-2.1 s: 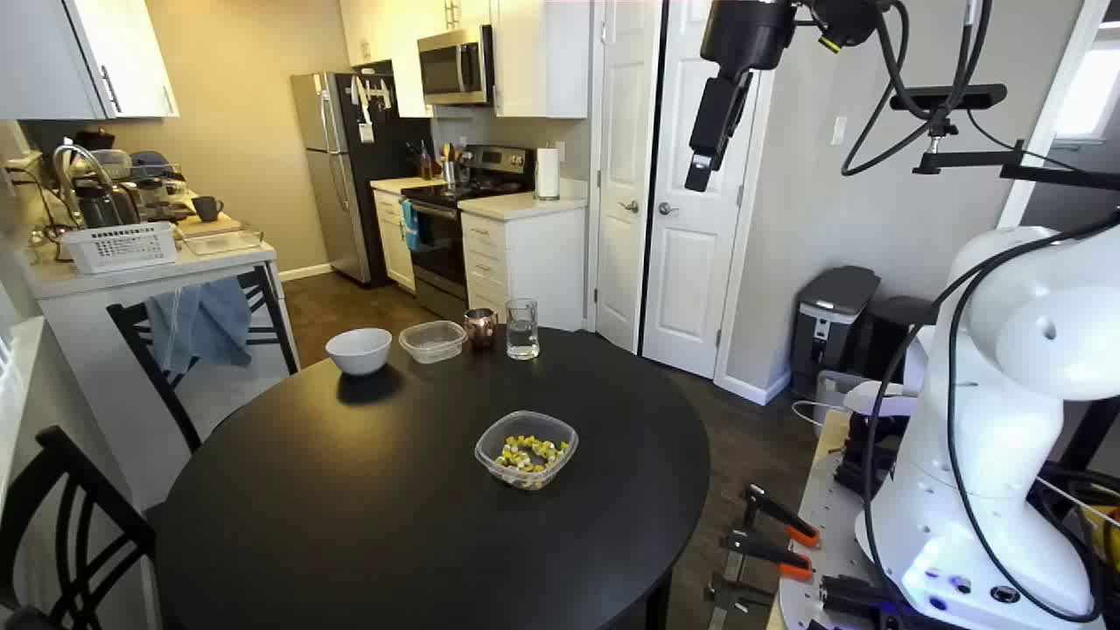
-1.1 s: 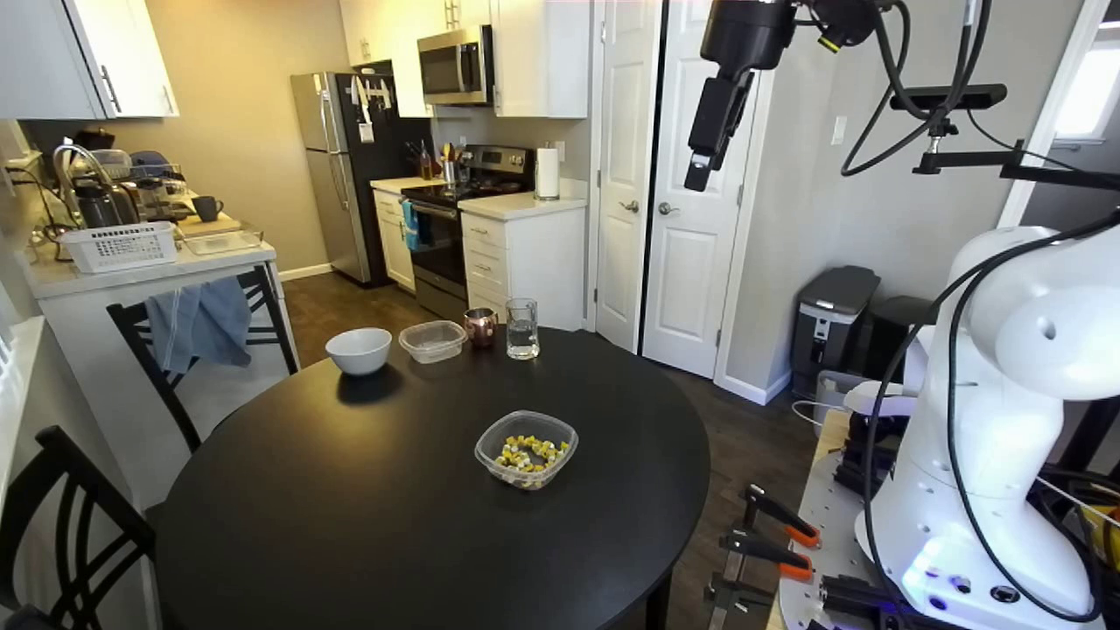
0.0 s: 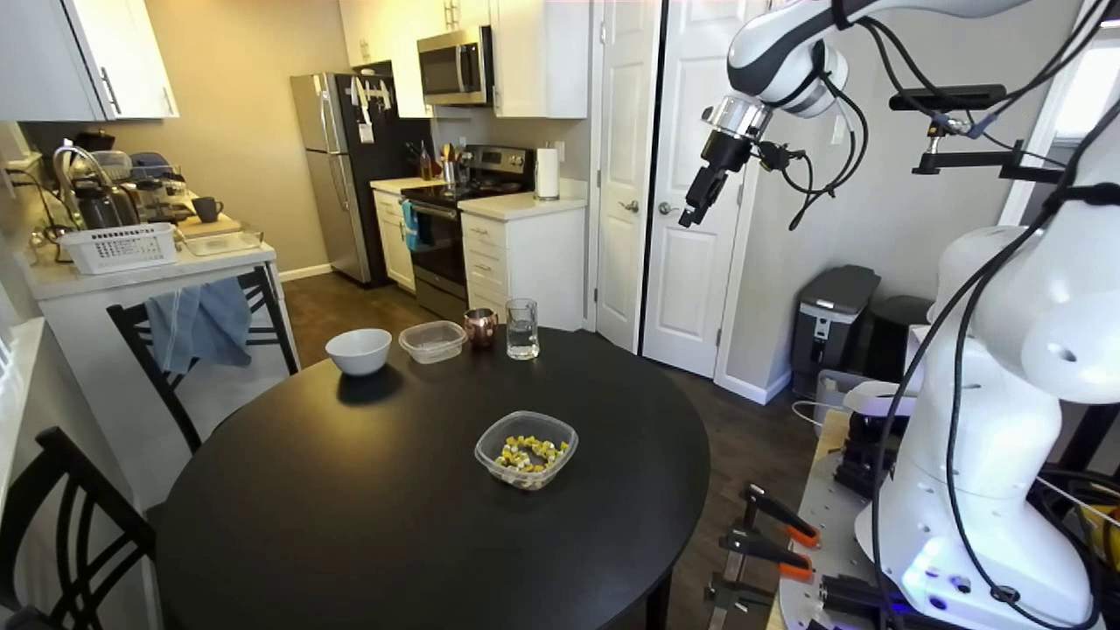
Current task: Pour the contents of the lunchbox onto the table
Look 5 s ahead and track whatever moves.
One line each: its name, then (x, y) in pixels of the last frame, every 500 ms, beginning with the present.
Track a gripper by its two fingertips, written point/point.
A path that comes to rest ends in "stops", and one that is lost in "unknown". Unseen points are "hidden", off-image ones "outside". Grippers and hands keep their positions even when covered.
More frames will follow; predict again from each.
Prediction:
gripper: (695, 223)/(684, 226) (664, 212)/(654, 214) (666, 212)/(655, 213) (664, 212)/(653, 213) (610, 225)/(605, 227) (562, 273)/(566, 279) (527, 288)/(536, 297) stops

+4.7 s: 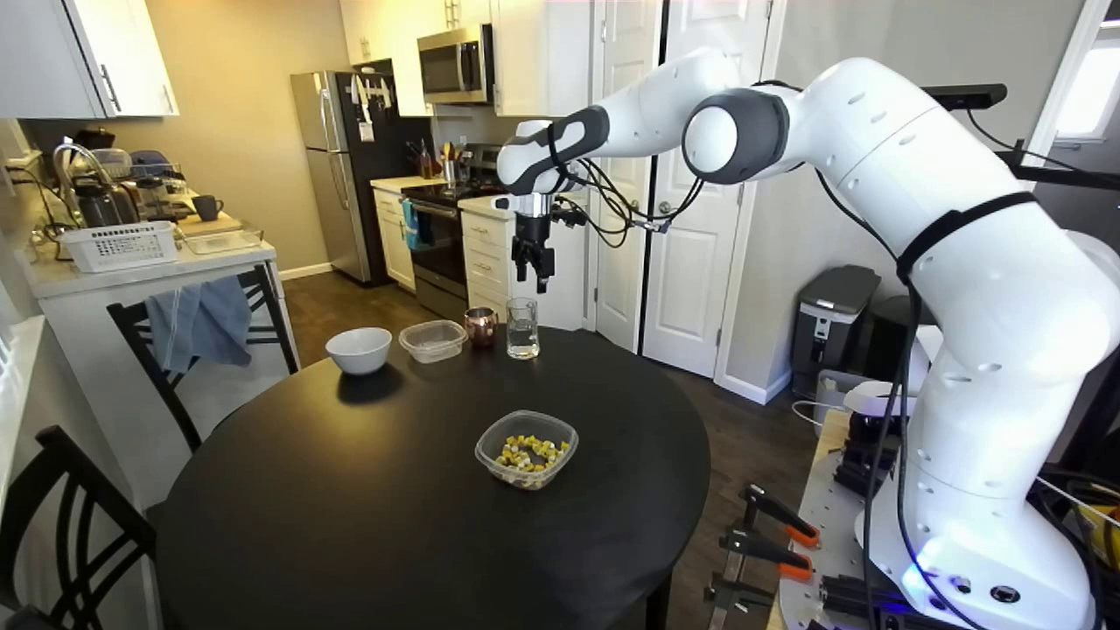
gripper: (523, 281)/(541, 292) (523, 281)/(541, 292) (519, 281)/(537, 292) (478, 310)/(487, 326) (508, 340)/(512, 359) (508, 386)/(511, 404) (528, 391)/(521, 407) (536, 404)/(529, 418) (544, 402)/(540, 414) stops

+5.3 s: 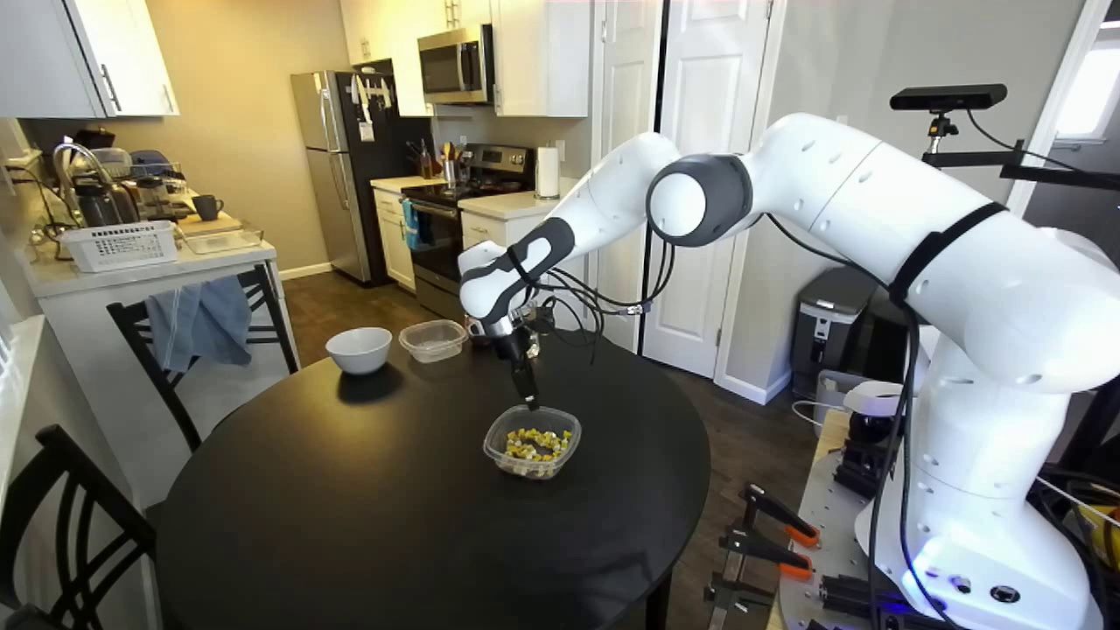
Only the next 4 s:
clear plastic lunchbox: (532, 443) (532, 443) (534, 437) (527, 410) (496, 388) (474, 369) (470, 345) (483, 334) (492, 333)
yellow wrapped candies: (535, 446) (535, 446) (537, 441) (527, 416) (496, 395) (474, 379) (466, 376) (473, 395) (478, 406)
gripper: (536, 395)/(535, 408) (531, 398)/(532, 415) (535, 408)/(536, 418) (516, 388)/(516, 390) (474, 357)/(475, 359) (458, 337)/(459, 339) (449, 313)/(450, 315) (449, 308)/(449, 311) (452, 319)/(452, 321)

